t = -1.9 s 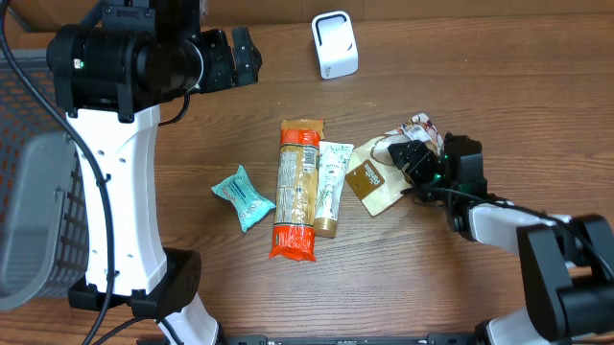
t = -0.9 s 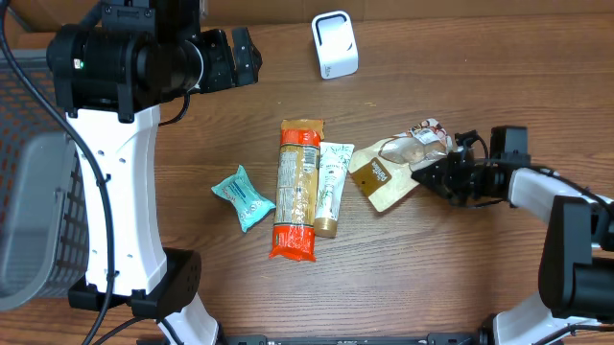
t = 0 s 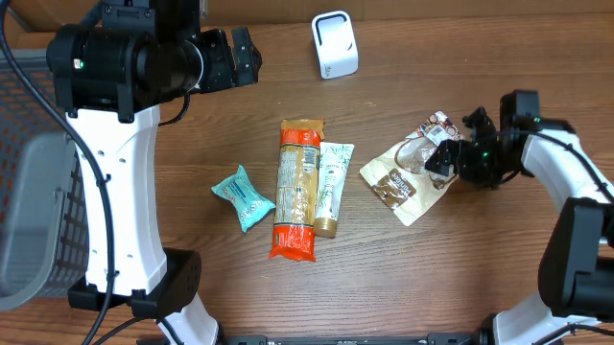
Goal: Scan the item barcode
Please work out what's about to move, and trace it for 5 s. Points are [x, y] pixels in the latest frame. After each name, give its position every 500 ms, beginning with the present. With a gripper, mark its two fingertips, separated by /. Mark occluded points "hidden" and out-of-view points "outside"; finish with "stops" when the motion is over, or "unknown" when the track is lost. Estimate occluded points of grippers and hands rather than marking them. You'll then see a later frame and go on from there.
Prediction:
beige and brown snack pouch: [413, 170] [417, 168] [420, 166] [416, 165] [393, 168] [401, 162] [405, 158] [379, 170] [379, 155] [399, 82] [394, 32]
robot's right gripper: [427, 168]/[459, 178] [420, 159]/[449, 176] [416, 153]/[440, 161] [415, 159]/[426, 163] [397, 176]/[401, 176] [407, 176]/[408, 176] [419, 159]/[419, 159] [382, 184]/[382, 184] [389, 175]/[389, 175] [410, 82]/[410, 82] [390, 40]/[390, 40]

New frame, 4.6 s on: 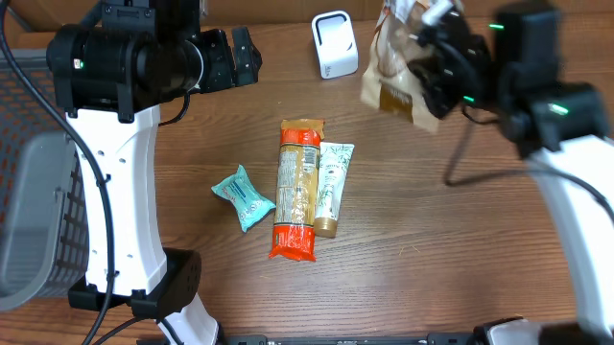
beige and brown snack pouch: [405, 59] [390, 22] [372, 26] [364, 38] [358, 38] [370, 32] [432, 72] [481, 131] [482, 167] [475, 168] [475, 168]
robot's right gripper: [408, 64]/[408, 64] [392, 36]/[392, 36] [375, 30]/[375, 30] [373, 44]/[373, 44] [372, 45]/[372, 45] [375, 26]/[375, 26] [436, 83]/[436, 83] [497, 133]/[497, 133] [489, 167]/[500, 176] [484, 134]/[517, 158] [355, 136]/[387, 144]

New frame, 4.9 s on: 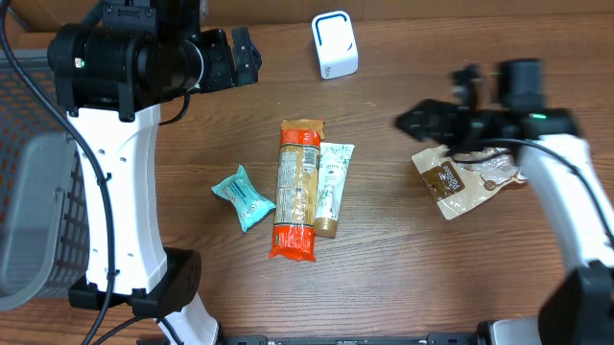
white tube with gold cap: [331, 188] [331, 188] [325, 190] [349, 196] [372, 203] [395, 209] [376, 207] [378, 207] [384, 209] [391, 210] [401, 206]
robot's right gripper: [387, 125]/[418, 132] [328, 165]/[359, 172] [327, 179]/[336, 181] [325, 180]/[326, 180] [383, 178]/[384, 178] [385, 195]/[393, 192] [321, 221]/[353, 207] [358, 182]/[398, 175] [336, 236]/[369, 227] [364, 236]/[400, 226] [368, 177]/[406, 171]

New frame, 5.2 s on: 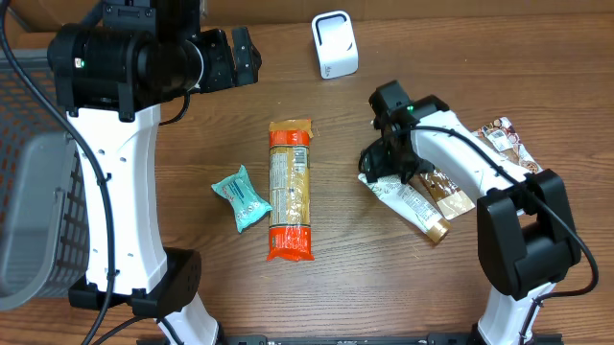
white tube with gold cap: [405, 204] [401, 205] [359, 186] [337, 195] [337, 195] [337, 195] [335, 199] [327, 194] stops
robot's right gripper: [373, 178]/[411, 170] [386, 205]/[403, 197] [353, 185]/[354, 183] [336, 220]/[330, 177] [296, 180]/[331, 148] [314, 165]/[346, 195] [331, 190]/[347, 205] [326, 197]/[348, 194] [315, 198]/[347, 187] [309, 196]/[339, 188] [320, 191]/[330, 190]

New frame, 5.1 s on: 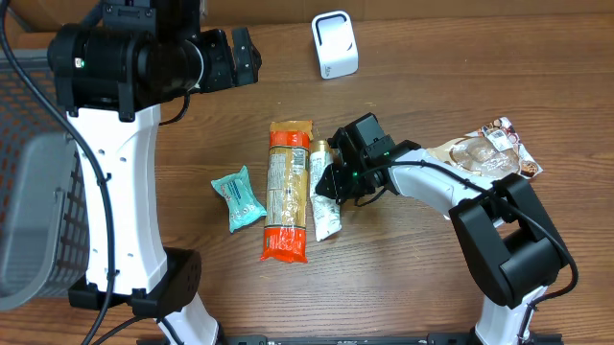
white tube with gold cap: [324, 192] [324, 200] [309, 209] [309, 209] [333, 187] [368, 131] [384, 73] [366, 38] [354, 43] [355, 38] [367, 26]
robot's right gripper: [320, 191]/[329, 190] [314, 196]/[334, 197] [304, 206]/[321, 210] [310, 208]/[316, 209] [321, 188]/[325, 188] [360, 142]/[362, 140] [383, 57]/[388, 56] [364, 27]/[368, 25] [354, 34]/[356, 32] [361, 30]/[363, 28] [361, 35]/[363, 32]

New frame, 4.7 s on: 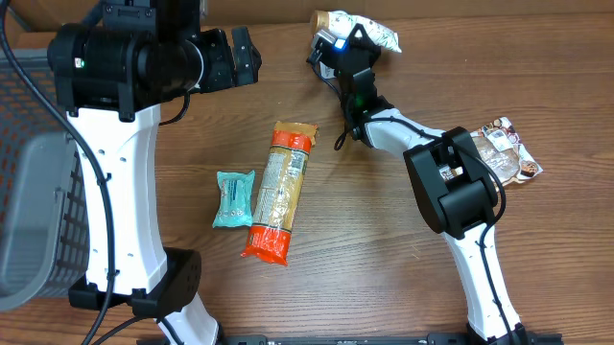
white tube with gold cap: [356, 30] [375, 24] [411, 51] [464, 123] [489, 168] [491, 178] [494, 189] stops
orange spaghetti pack: [280, 193] [280, 193] [280, 193] [280, 193] [280, 193] [280, 193] [280, 193] [276, 192] [271, 192] [272, 194] [316, 194]
robot's right gripper: [359, 31]/[361, 29] [365, 39]/[366, 36] [409, 41]/[413, 39] [463, 122]/[467, 124] [490, 168]/[504, 182] [493, 129]/[528, 160] [347, 139]/[381, 151] [289, 181]/[318, 190] [275, 191]/[295, 199] [283, 199]/[285, 199] [356, 175]/[357, 175]

